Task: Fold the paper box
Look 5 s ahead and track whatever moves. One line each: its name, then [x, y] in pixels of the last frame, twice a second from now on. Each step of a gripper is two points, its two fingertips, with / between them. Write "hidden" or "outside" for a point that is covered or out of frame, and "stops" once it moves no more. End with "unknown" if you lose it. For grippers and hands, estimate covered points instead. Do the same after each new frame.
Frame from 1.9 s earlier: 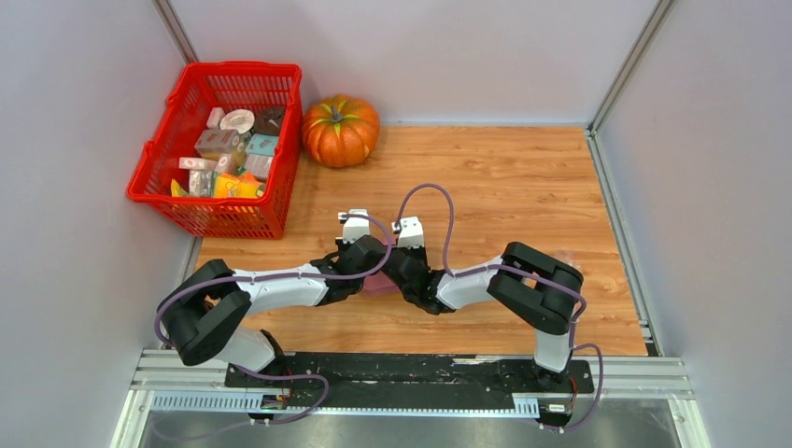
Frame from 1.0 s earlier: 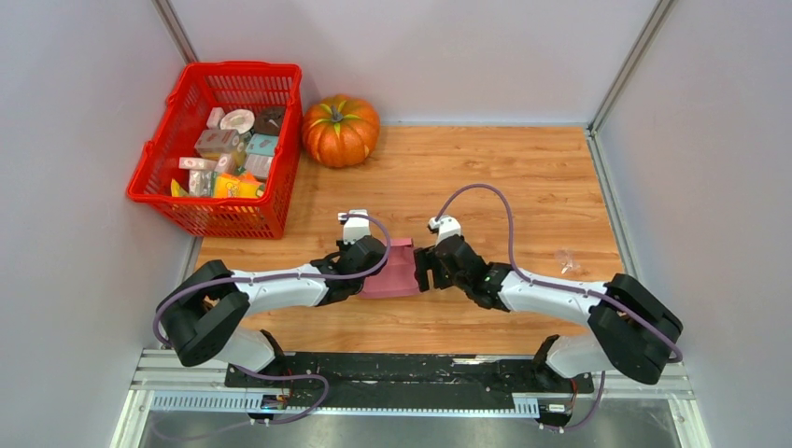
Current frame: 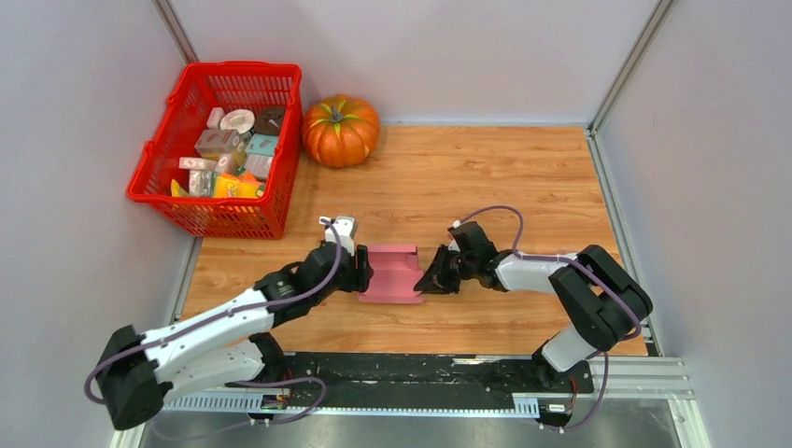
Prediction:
pink paper box: [391, 275] [391, 272] [391, 270] [392, 265] [377, 234] [380, 280] [385, 290] [390, 291] [393, 288] stops
robot's left gripper: [353, 267]/[372, 270] [395, 286]/[406, 309] [397, 286]/[399, 301] [407, 288]/[407, 288] [392, 235]/[392, 235] [379, 252]/[379, 252] [375, 263]/[387, 244] [329, 258]/[347, 250] [350, 277]/[361, 278] [362, 280]/[372, 280] [367, 287]/[373, 287]
robot's right gripper: [414, 288]/[416, 289] [414, 286]/[415, 287] [415, 286]/[416, 287] [419, 275]/[423, 281] [455, 234]/[480, 241] [416, 288]/[442, 264] [428, 280]/[459, 261] [417, 303]/[442, 281] [416, 285]/[443, 271] [416, 271]/[444, 260] [423, 293]/[442, 289]

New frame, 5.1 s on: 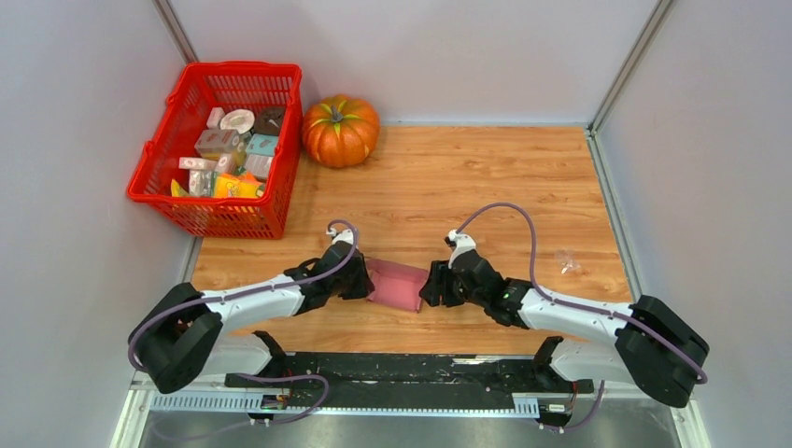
small clear plastic bag: [567, 261] [567, 261] [567, 261] [567, 261] [567, 261] [567, 261] [566, 261] [564, 260] [548, 257] [500, 257] [417, 306]
robot's left gripper: [370, 287]/[373, 287] [368, 277]/[368, 277] [354, 278]/[372, 282] [344, 276]/[363, 282] [354, 272]/[371, 285] [350, 281]/[363, 299] [342, 287]/[354, 308] [344, 291]/[355, 311] [347, 292]/[357, 312] [331, 273]/[350, 284] [297, 276]/[318, 277]
robot's right gripper: [420, 293]/[436, 290] [418, 292]/[432, 291] [434, 283]/[449, 282] [435, 276]/[468, 273] [516, 213]/[544, 235] [560, 241]/[579, 272] [558, 244]/[577, 271] [555, 243]/[573, 263] [556, 250]/[567, 260] [494, 246]/[506, 251] [389, 272]/[402, 268]

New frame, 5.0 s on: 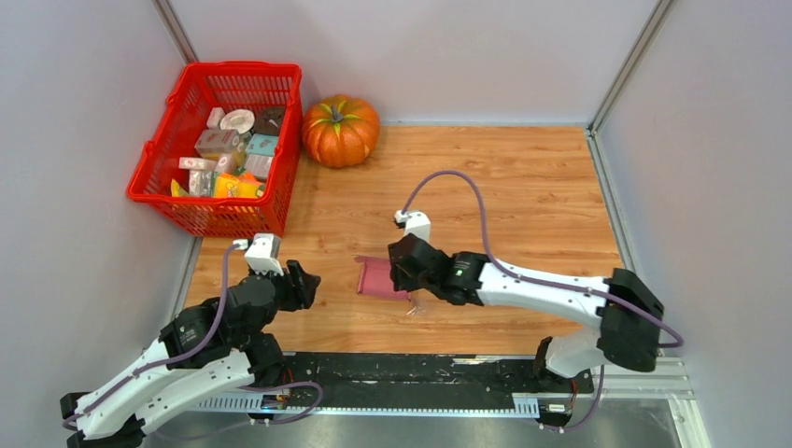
small clear plastic bag: [417, 306] hidden hidden hidden hidden hidden [391, 277] stops
robot's left gripper: [298, 275]/[319, 276] [298, 282]/[318, 281] [306, 282]/[326, 282] [304, 282]/[323, 281] [300, 281]/[320, 281] [308, 287]/[330, 288] [331, 278]/[350, 281] [345, 266]/[364, 273] [355, 263]/[367, 269] stops
robot's right gripper: [394, 274]/[407, 270] [404, 308]/[432, 289] [408, 318]/[435, 296] [410, 313]/[422, 304] [414, 328]/[419, 323] [382, 282]/[407, 266] [412, 274]/[432, 262] [418, 279]/[435, 267] [416, 273]/[429, 263] [417, 267]/[432, 256] [408, 262]/[418, 254]

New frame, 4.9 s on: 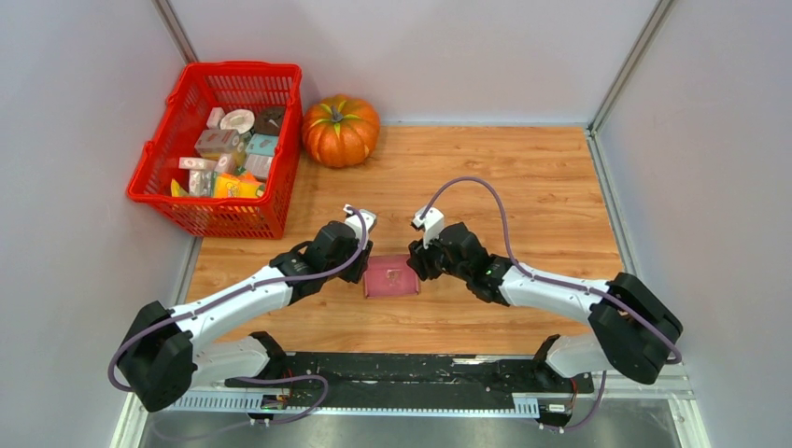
robot's left gripper: [358, 261]/[366, 265] [362, 265]/[364, 265] [369, 262]/[369, 262] [370, 255]/[370, 255] [373, 251]/[373, 251] [374, 257]/[374, 257] [374, 259]/[374, 259] [374, 260]/[374, 260] [367, 273]/[372, 274] [357, 288]/[368, 290] [379, 271]/[380, 271]
robot's right gripper: [408, 261]/[419, 253] [413, 261]/[416, 258] [418, 262]/[418, 262] [419, 249]/[419, 249] [420, 249]/[420, 249] [419, 256]/[421, 256] [423, 275]/[447, 272] [417, 244]/[448, 248] [404, 264]/[434, 264] [404, 269]/[434, 266] [404, 275]/[434, 268]

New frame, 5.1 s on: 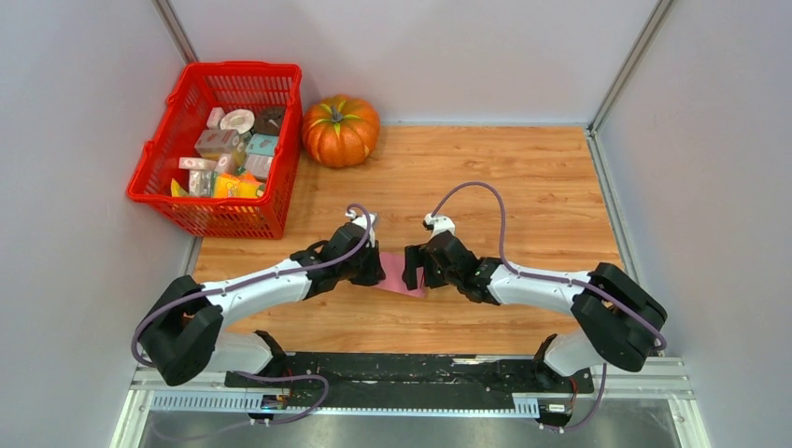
robot's left gripper: [383, 275]/[383, 275] [384, 281]/[384, 281] [380, 282]/[382, 282] [353, 268]/[372, 268] [358, 270]/[376, 269] [363, 261]/[380, 258] [362, 265]/[382, 262] [361, 266]/[380, 262] [365, 270]/[384, 266] [370, 275]/[387, 270] [376, 276]/[390, 269]
robot's right gripper: [404, 276]/[434, 270] [419, 286]/[436, 282] [421, 282]/[429, 280] [422, 279]/[426, 278] [426, 277]/[430, 276] [430, 279]/[434, 278] [432, 282]/[439, 281] [421, 266]/[438, 263] [422, 271]/[427, 270] [423, 268]/[427, 268] [427, 264]/[429, 264]

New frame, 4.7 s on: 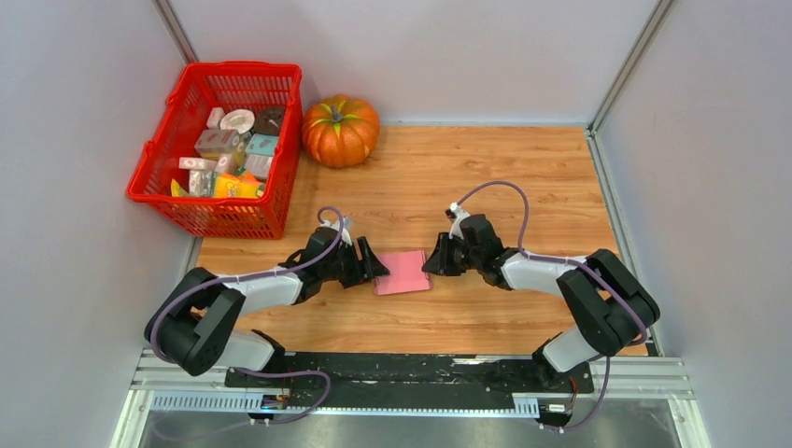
robot's left gripper: [372, 277]/[388, 271] [377, 277]/[391, 270] [381, 276]/[393, 269] [378, 276]/[393, 267] [387, 276]/[399, 268] [392, 270]/[397, 266] [386, 270]/[390, 265] [383, 281]/[385, 274] [382, 279]/[384, 267] [349, 281]/[361, 274] [350, 278]/[360, 277]
robot's right gripper: [424, 267]/[427, 267] [428, 263]/[431, 263] [430, 261]/[432, 262] [430, 261]/[432, 261] [432, 260]/[433, 260] [438, 263]/[452, 265] [396, 294]/[420, 267] [393, 289]/[409, 264] [397, 284]/[403, 275] [410, 282]/[416, 274] [394, 288]/[400, 281]

